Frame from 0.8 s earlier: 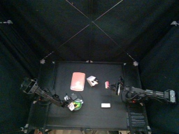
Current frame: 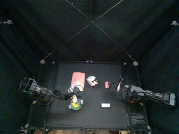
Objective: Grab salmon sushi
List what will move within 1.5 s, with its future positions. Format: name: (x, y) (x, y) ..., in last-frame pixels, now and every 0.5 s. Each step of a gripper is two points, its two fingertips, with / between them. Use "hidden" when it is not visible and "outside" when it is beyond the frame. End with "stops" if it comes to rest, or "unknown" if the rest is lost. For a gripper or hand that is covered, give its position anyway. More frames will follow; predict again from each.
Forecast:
robot's left gripper: (79, 91)/(82, 96) (73, 83)/(77, 88) (71, 83)/(75, 87) (71, 83)/(74, 88)
robot's right gripper: (109, 84)/(110, 82) (110, 82)/(113, 81) (107, 85)/(112, 84) (105, 86)/(110, 85)

